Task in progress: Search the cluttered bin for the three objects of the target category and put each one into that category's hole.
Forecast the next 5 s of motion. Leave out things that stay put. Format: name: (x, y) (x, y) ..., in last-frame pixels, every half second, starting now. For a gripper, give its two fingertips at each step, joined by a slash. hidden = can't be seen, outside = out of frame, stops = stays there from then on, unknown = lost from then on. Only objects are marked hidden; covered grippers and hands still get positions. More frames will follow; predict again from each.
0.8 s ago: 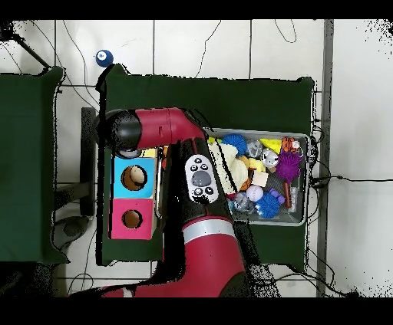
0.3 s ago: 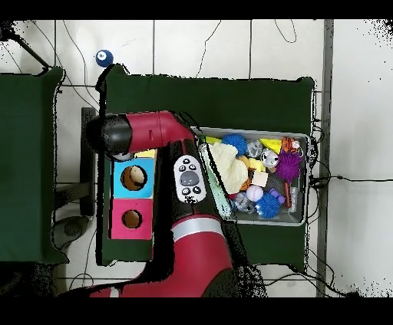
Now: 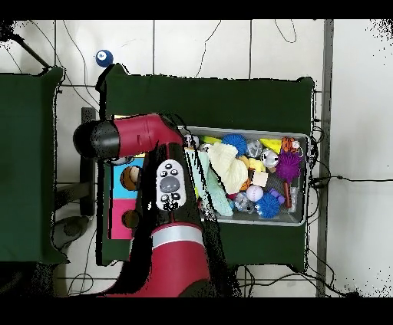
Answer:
gripper: (135, 141)/(135, 141) (137, 141)/(137, 141) (138, 140)/(138, 140) (139, 137)/(139, 137) (140, 138)/(140, 138) (140, 138)/(140, 138) (137, 134)/(146, 135) (142, 138)/(142, 138) (142, 139)/(142, 139) (138, 144)/(138, 144) (136, 144)/(136, 144)

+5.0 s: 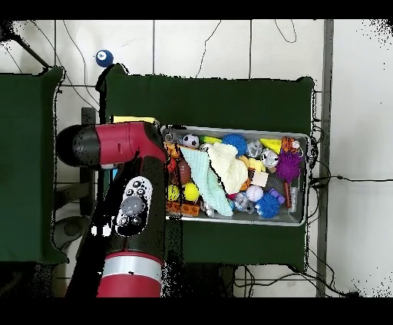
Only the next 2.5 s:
gripper: (136, 144)/(136, 144) (133, 139)/(133, 139) (123, 132)/(136, 134) (120, 124)/(134, 126) (114, 115)/(129, 118) (109, 105)/(126, 108)

